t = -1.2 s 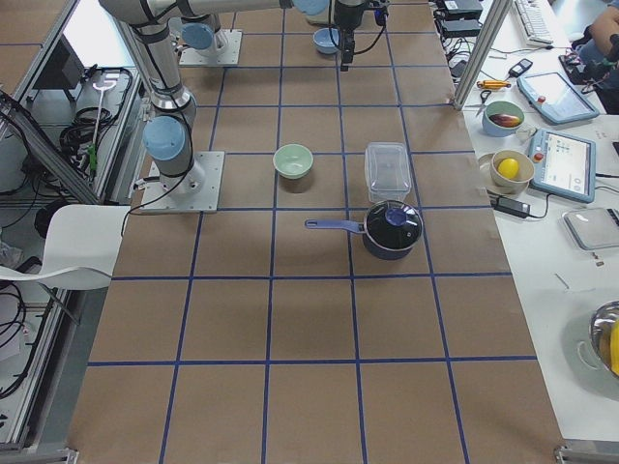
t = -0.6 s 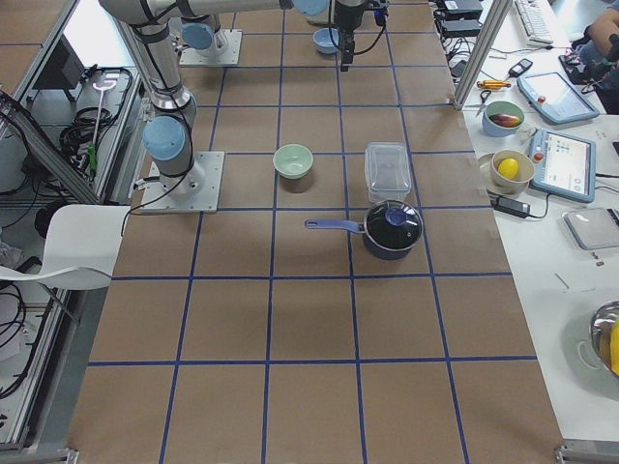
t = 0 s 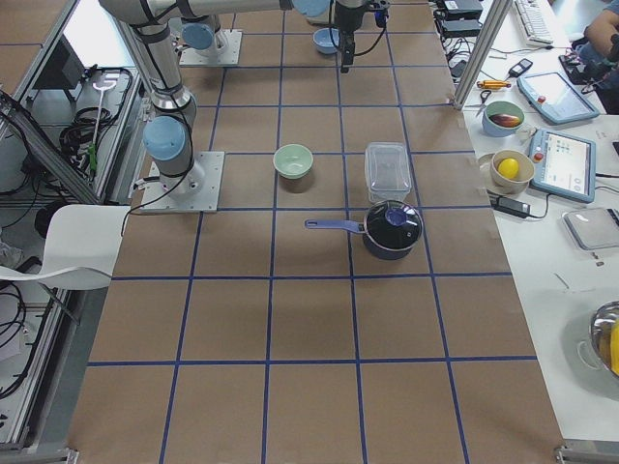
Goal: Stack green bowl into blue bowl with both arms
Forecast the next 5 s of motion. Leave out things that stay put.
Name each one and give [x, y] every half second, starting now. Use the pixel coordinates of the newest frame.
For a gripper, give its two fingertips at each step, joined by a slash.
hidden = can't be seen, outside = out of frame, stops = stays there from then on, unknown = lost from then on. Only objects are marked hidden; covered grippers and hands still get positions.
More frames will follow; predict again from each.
green bowl: [293, 160] [293, 160] [293, 160] [293, 160] [293, 160] [293, 160] [293, 160] [293, 160] [295, 160] [303, 156] [319, 124]
blue bowl: [328, 41] [328, 41] [328, 41] [328, 41] hidden hidden hidden hidden [325, 96] stops
left gripper: outside [325, 42]/[328, 40] [326, 46]/[329, 44] [328, 52]/[330, 50] [327, 54]/[330, 51] [327, 55]/[330, 52] [329, 63]/[332, 60] [332, 74]/[335, 71] [335, 82]/[338, 79] outside outside
right gripper: [343, 73]/[348, 68] [343, 73]/[348, 68] [343, 74]/[348, 68] [341, 79]/[346, 73] [336, 98]/[342, 92] [330, 118]/[339, 112] [319, 141]/[327, 135] [306, 165]/[312, 159] [297, 182]/[302, 176] [304, 173]/[306, 169] [318, 139]/[320, 136]

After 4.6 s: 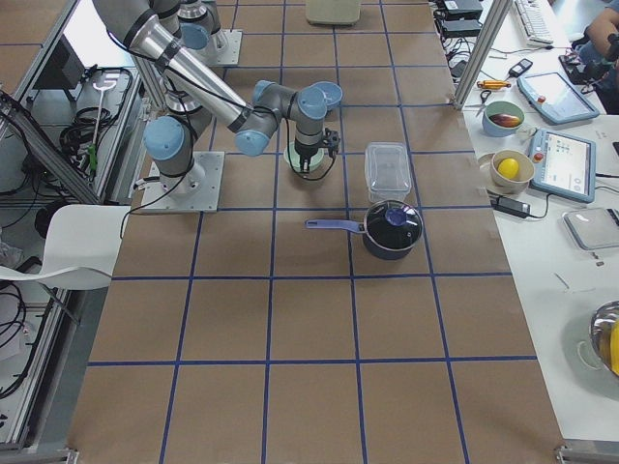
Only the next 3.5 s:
green bowl: [304, 156] [322, 118] [332, 91] [327, 87] [326, 92] stops
right gripper: [305, 172]/[307, 168] [320, 134]/[322, 130] [328, 106]/[331, 102] [326, 99]/[329, 96] [329, 103]/[333, 99] [335, 98]/[339, 93] [341, 88]/[346, 82] [345, 81]/[351, 74]

